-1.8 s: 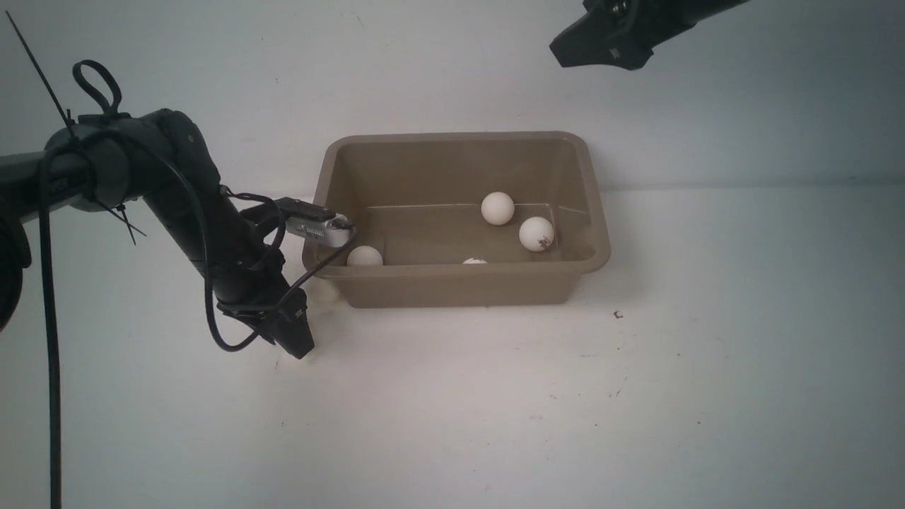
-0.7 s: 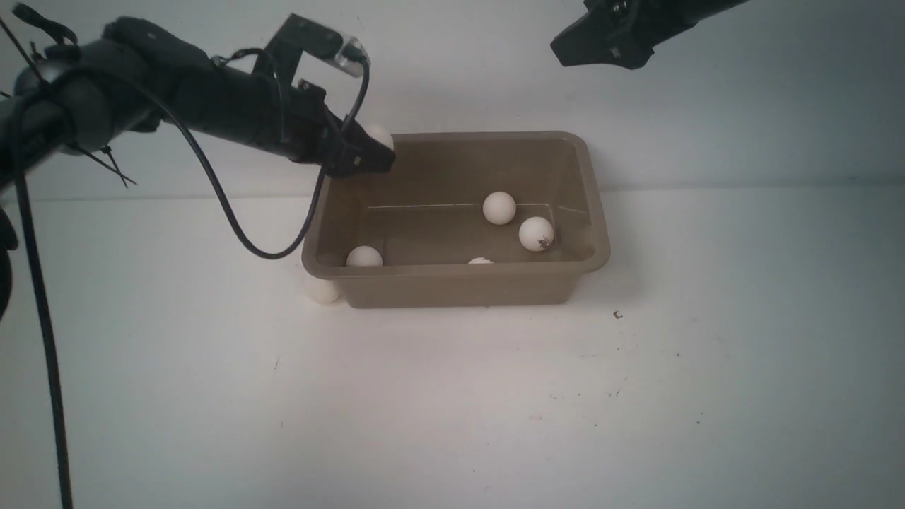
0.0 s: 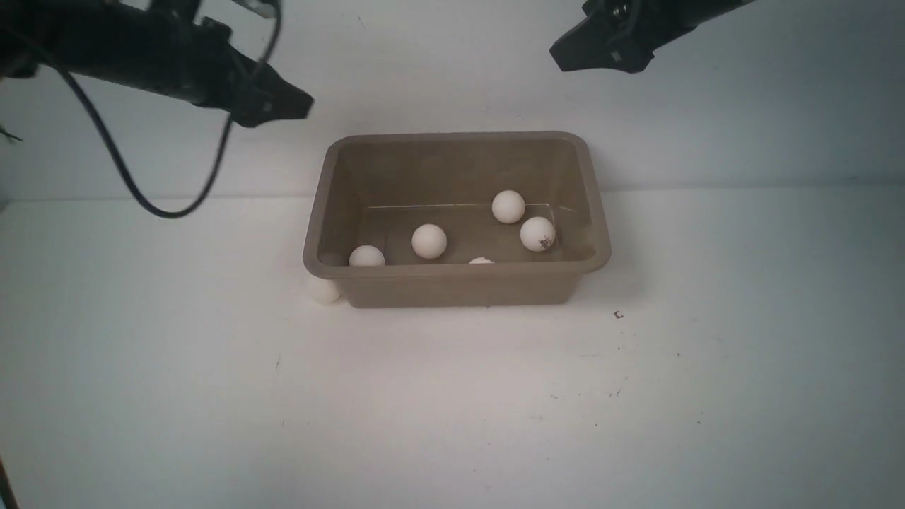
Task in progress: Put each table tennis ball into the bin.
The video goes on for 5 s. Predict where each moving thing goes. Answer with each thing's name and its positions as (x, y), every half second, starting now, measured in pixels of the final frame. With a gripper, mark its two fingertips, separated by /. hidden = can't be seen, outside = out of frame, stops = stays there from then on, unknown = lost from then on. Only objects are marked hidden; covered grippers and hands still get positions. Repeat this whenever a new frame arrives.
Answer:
white table tennis ball: (428, 242) (459, 248) (473, 249) (469, 250) (458, 252) (447, 255) stops
robot's left gripper: (281, 88)/(311, 108) (199, 79)/(231, 93) (193, 120)/(228, 131) (224, 206)/(251, 213) (215, 195)/(234, 202) (209, 59)/(237, 69) (247, 2)/(277, 13) (331, 161)/(350, 184) (282, 207)/(296, 221) (251, 257)/(262, 273) (269, 246)/(286, 276)
robot's right gripper: (559, 54)/(585, 19) (549, 47)/(576, 13) (541, 41)/(568, 9) stops

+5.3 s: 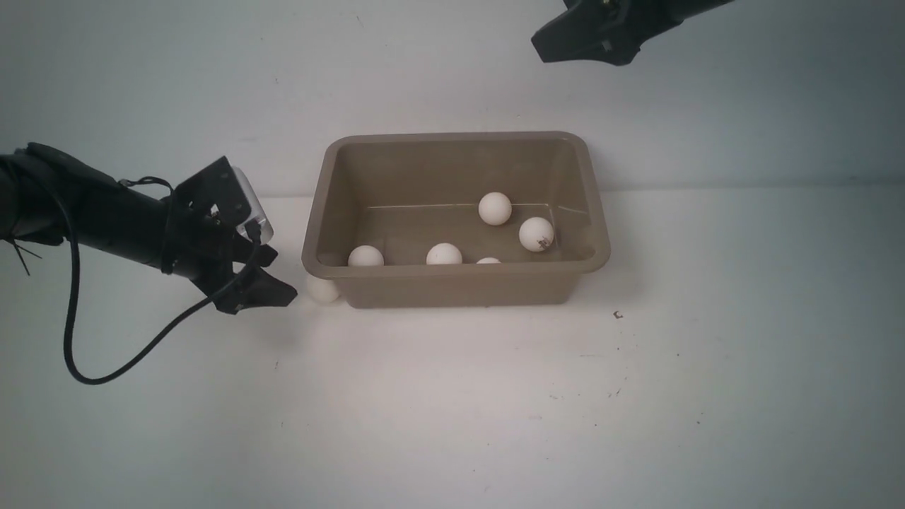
white table tennis ball: (324, 287) (324, 287) hidden hidden (356, 173) (376, 204) (387, 231) (376, 232) (379, 242) stops
robot's left gripper: (274, 262)/(288, 295) (301, 257)/(317, 292) (321, 267)/(338, 299) (288, 280)/(299, 300) (324, 159)/(336, 177) (402, 174)/(419, 199) (311, 69)/(347, 97) outside/(318, 27) outside/(340, 25) outside outside
robot's right gripper: (540, 44)/(565, 10) (543, 47)/(568, 12) (543, 50)/(568, 15) (548, 54)/(572, 18) (548, 55)/(572, 19) (548, 47)/(573, 11) outside outside outside outside (845, 486)/outside

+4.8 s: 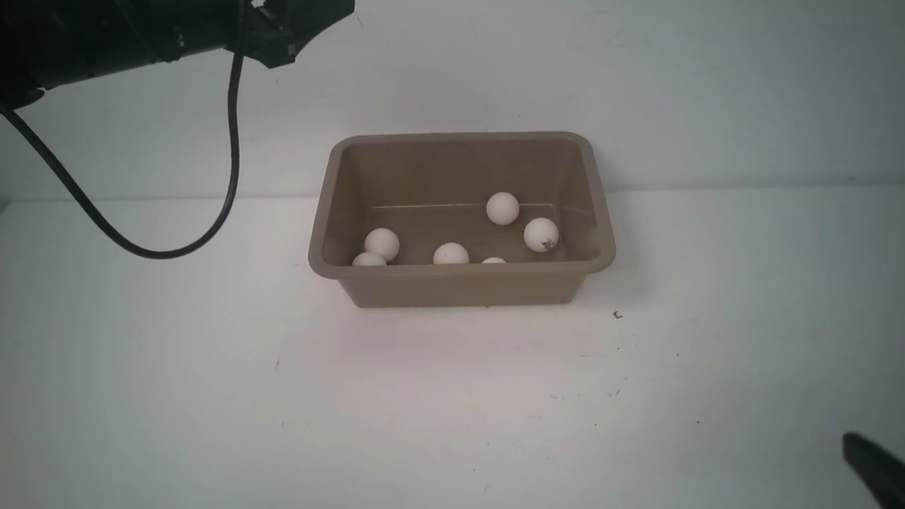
robot's left gripper: outside outside outside outside outside/(362, 6) outside/(383, 7) outside outside outside outside outside
robot's right gripper: (863, 438)/outside outside/(900, 487) (875, 476)/outside (897, 483)/outside outside stops

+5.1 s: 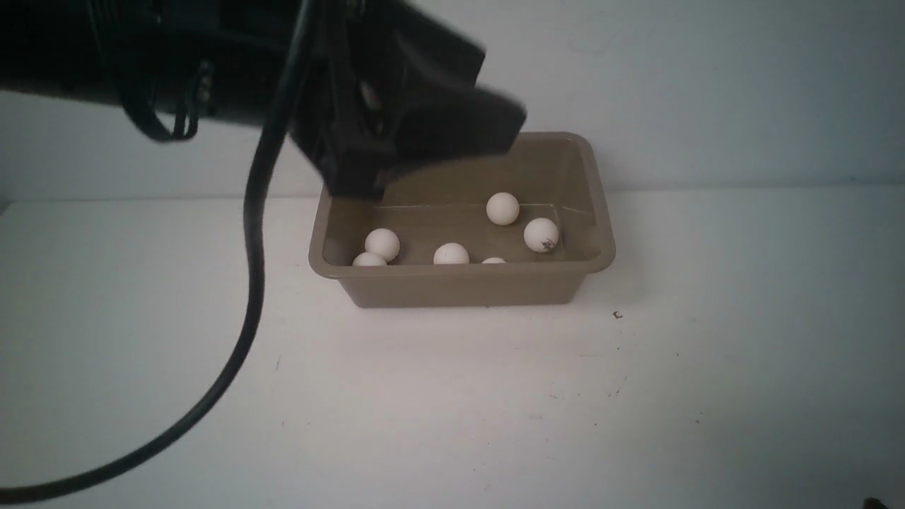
robot's left gripper: (480, 59)/(511, 105) (212, 195)/(259, 209) outside/(35, 391) outside/(46, 461) outside/(55, 473) outside/(34, 456) outside/(42, 501) outside outside outside outside

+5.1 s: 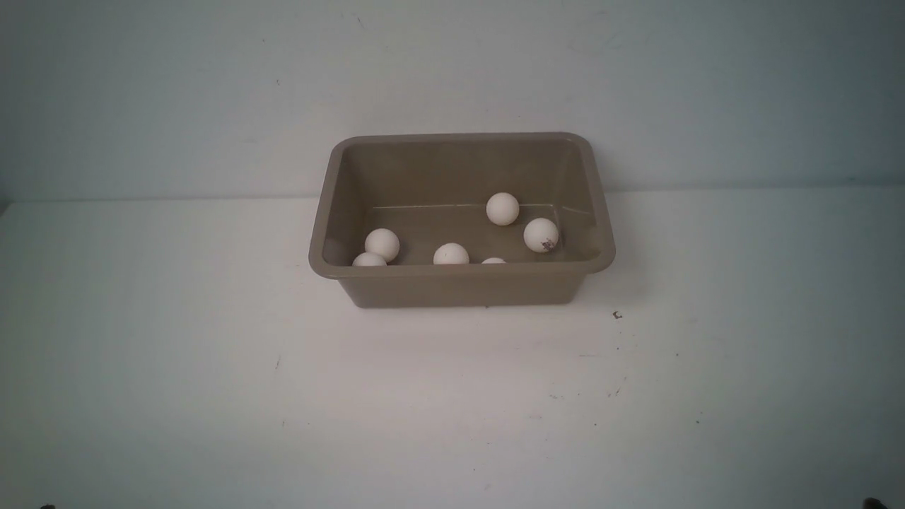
robot's right gripper: outside outside (890, 504)/outside outside stops

